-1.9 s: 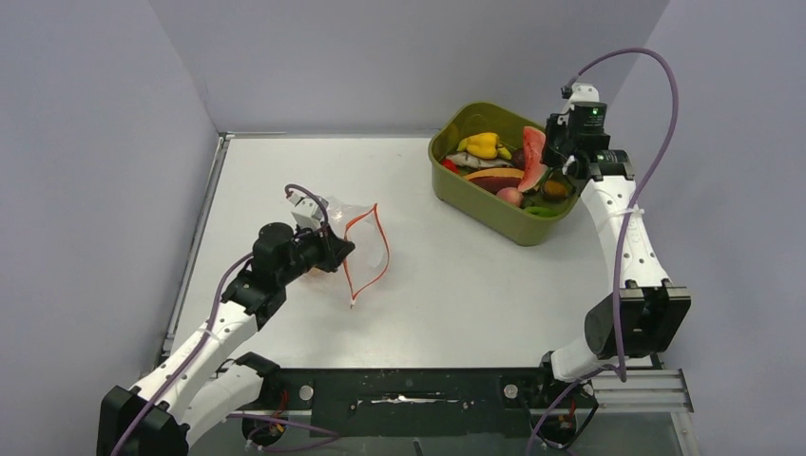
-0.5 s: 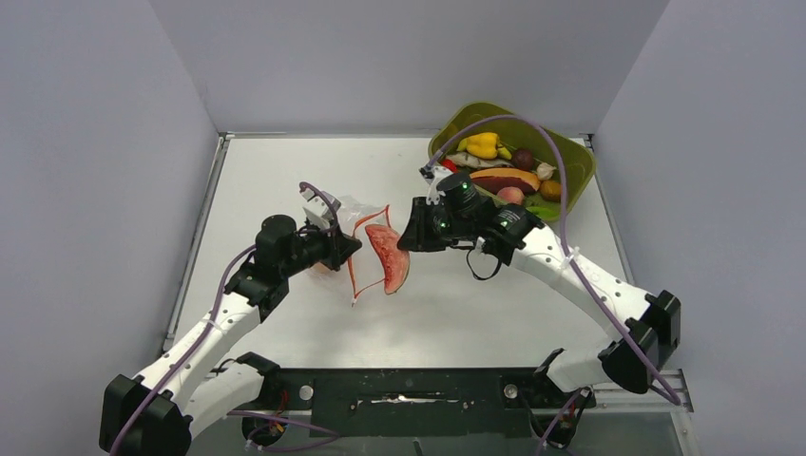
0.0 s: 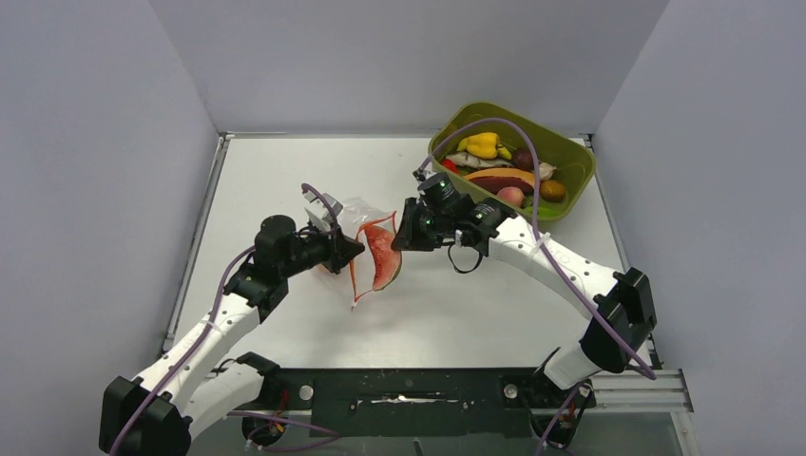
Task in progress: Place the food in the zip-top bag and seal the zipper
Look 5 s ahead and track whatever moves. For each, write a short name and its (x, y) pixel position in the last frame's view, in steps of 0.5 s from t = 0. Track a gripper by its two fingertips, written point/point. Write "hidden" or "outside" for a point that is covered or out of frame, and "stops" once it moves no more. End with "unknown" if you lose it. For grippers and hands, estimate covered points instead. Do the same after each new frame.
watermelon slice: (383, 257) (382, 251) (373, 244) (349, 253) (329, 266) (326, 268) (329, 266) stops
orange-pink peach: (324, 265) (325, 268) (325, 273) (321, 276) (315, 278) (313, 277) (316, 279) stops
robot's right gripper: (396, 246)/(398, 246) (393, 232)/(395, 232) (388, 233)/(389, 233) (375, 233)/(380, 232) (378, 229)/(395, 226) (392, 205)/(422, 195) (451, 171)/(490, 166) (489, 157)/(522, 152) (493, 151)/(518, 147) (484, 145)/(509, 140) (479, 148)/(503, 143)

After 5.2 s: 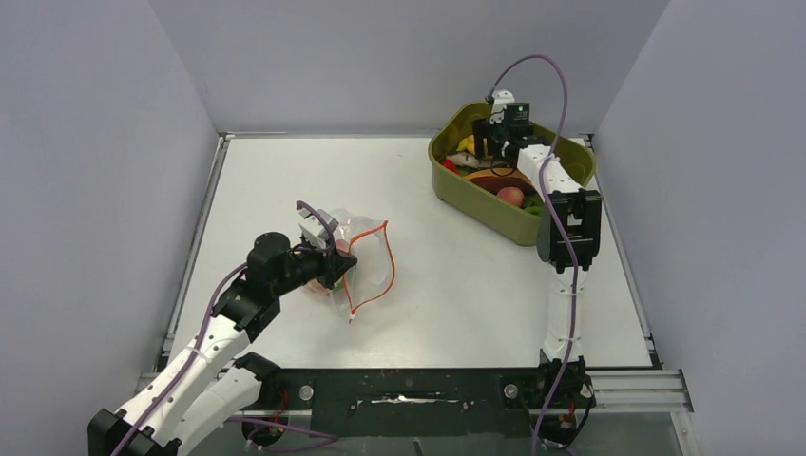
clear zip-top bag with orange zipper: (350, 265) (350, 265) (350, 265) (350, 265) (350, 265) (351, 259) (351, 253) (357, 247) stops
watermelon slice: (332, 266) (332, 266) (332, 266) (332, 266) (332, 266) (338, 264) (344, 262) (353, 258) (354, 261) (354, 267) (355, 273)
yellow bell pepper: (485, 146) (485, 146) (485, 146) (485, 146) (492, 144) (495, 152) (497, 161) (449, 197) (400, 225) (386, 230) (382, 234)
robot's left gripper: (356, 258)/(356, 258) (356, 258)/(356, 258) (356, 258)/(356, 258) (355, 256)/(355, 256) (355, 257)/(355, 257) (355, 255)/(355, 255) (356, 240)/(356, 240) (358, 233)/(358, 233) (359, 233)/(359, 233) stops
robot's right gripper: (479, 147)/(501, 142) (473, 143)/(502, 136) (473, 145)/(499, 136) (478, 146)/(501, 138) (488, 141)/(512, 137) (505, 145)/(532, 145) (494, 159)/(522, 159) (449, 194)/(473, 188) (399, 221)/(421, 220) (384, 224)/(404, 232) (379, 230)/(400, 241)

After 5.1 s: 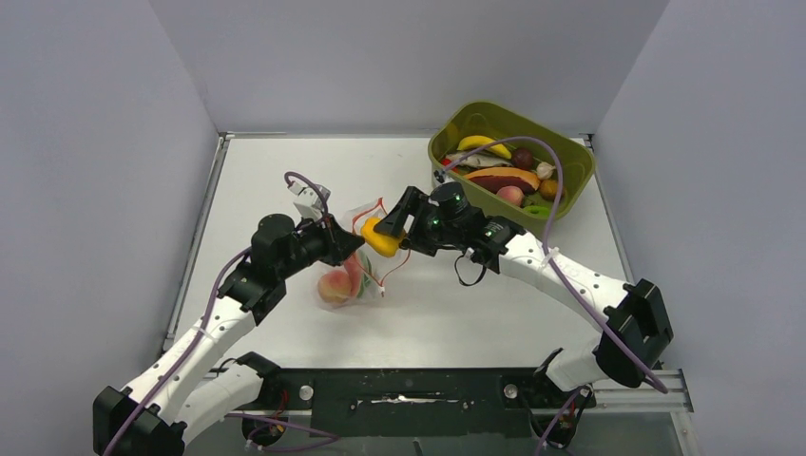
clear zip-top bag with orange zipper: (359, 253) (359, 256) (360, 259) (360, 260) (360, 261) (365, 250) (369, 237) (359, 243) (349, 248) stops
watermelon slice: (355, 275) (353, 277) (352, 278) (351, 279) (350, 280) (364, 271) (379, 262) (362, 265) (346, 267) stops
yellow bell pepper: (382, 236) (376, 238) (371, 251) (370, 259) (370, 261) (369, 244) (365, 224) (353, 226) (341, 228) stops
orange-pink peach: (334, 287) (331, 289) (330, 291) (329, 291) (329, 291) (352, 281) (376, 270) (350, 272) (324, 275) stops
robot's left gripper: (363, 238)/(363, 238) (364, 243)/(364, 243) (364, 244)/(364, 244) (363, 244)/(363, 244) (364, 244)/(364, 244) (364, 244)/(364, 244) (351, 228)/(351, 228) (338, 207)/(338, 207) (344, 235)/(347, 236) (351, 241)/(360, 244) (354, 243)/(365, 247)
robot's right gripper: (378, 230)/(399, 241) (372, 233)/(394, 244) (363, 228)/(389, 239) (390, 226)/(408, 228) (404, 248)/(417, 248) (408, 261)/(409, 261) (380, 223)/(380, 223) (385, 228)/(385, 228) (389, 254)/(389, 254) stops

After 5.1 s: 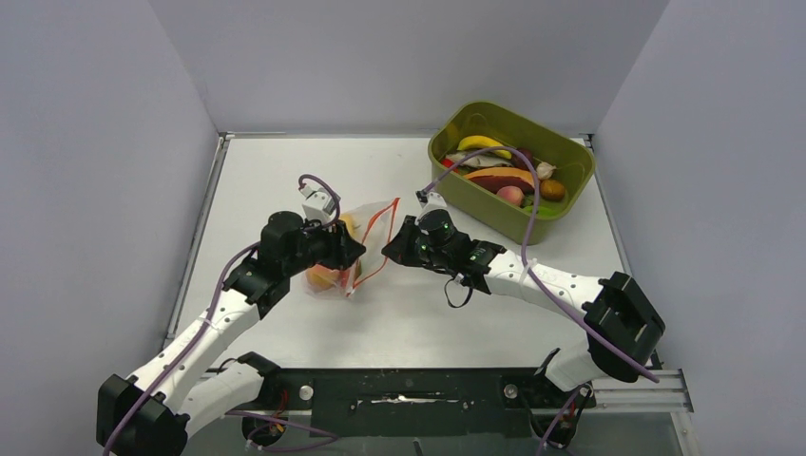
robot's left gripper: (355, 243)/(363, 246) (356, 244)/(356, 244) (349, 240)/(349, 240) (351, 253)/(351, 253) stops
robot's right gripper: (386, 251)/(386, 251) (389, 250)/(396, 251) (418, 201)/(445, 201) (496, 159)/(526, 159) (518, 160)/(544, 157) (513, 156)/(537, 153) (517, 154)/(540, 152) (521, 156)/(538, 155) (523, 153)/(540, 153) (527, 154)/(546, 156) (528, 163)/(548, 167)

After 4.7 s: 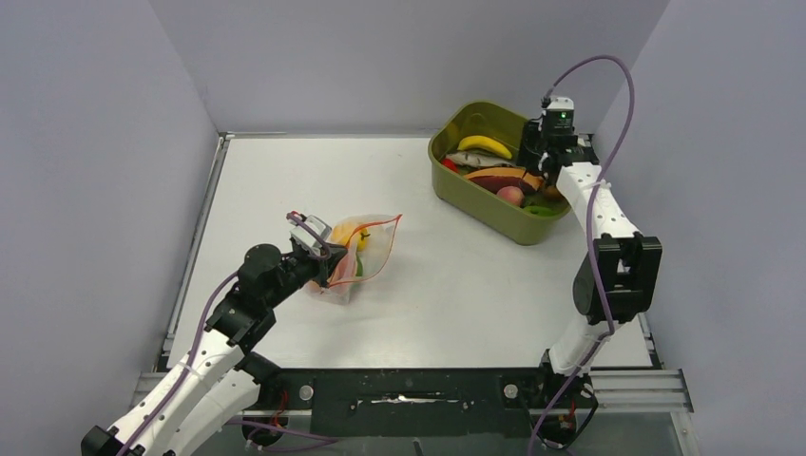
watermelon slice: (345, 271) (348, 268) (361, 268) (361, 271) (361, 272) (360, 273) (359, 275) stops
dark purple round fruit: hidden hidden hidden (413, 208) (401, 217) (388, 229) (374, 254) stops
orange-pink peach: (321, 277) (324, 276) (341, 282) (340, 283) stops
robot's left gripper: (346, 248)/(346, 248) (353, 240)/(353, 240) (355, 223)/(355, 223) (356, 226)/(356, 226) (359, 231)/(359, 231) (360, 234)/(360, 234) (360, 236)/(360, 236) (359, 238)/(359, 238) (352, 239)/(352, 239) (353, 254)/(353, 254) (353, 254)/(353, 254)
robot's right gripper: (528, 157)/(546, 160) (522, 167)/(541, 171) (464, 180)/(481, 182) (424, 195)/(438, 199) (388, 211)/(402, 216) (383, 221)/(397, 227) (378, 219)/(398, 227) (374, 221)/(396, 222) (417, 185)/(442, 179) (486, 154)/(503, 150) (516, 156)/(534, 152)

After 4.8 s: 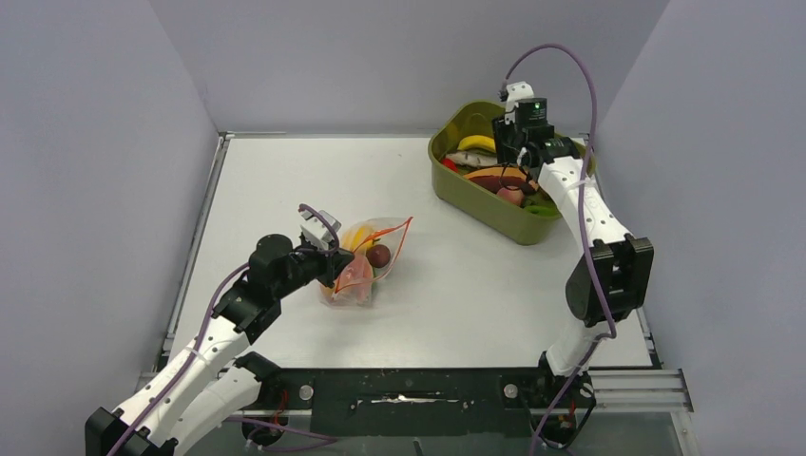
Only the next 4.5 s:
robot's left gripper: (353, 254)/(353, 254) (353, 254)/(353, 254) (353, 255)/(353, 255) (354, 255)/(354, 255) (354, 256)/(354, 256) (354, 255)/(354, 255) (354, 255)/(354, 255) (354, 256)/(354, 256) (357, 246)/(357, 246) (358, 229)/(358, 229)
robot's right gripper: (506, 150)/(522, 146) (525, 171)/(547, 168) (538, 166)/(565, 164) (538, 169)/(566, 169) (539, 169)/(562, 170) (540, 167)/(553, 168) (543, 162)/(555, 162) (539, 153)/(552, 154) (519, 153)/(533, 154) (455, 183)/(468, 183)

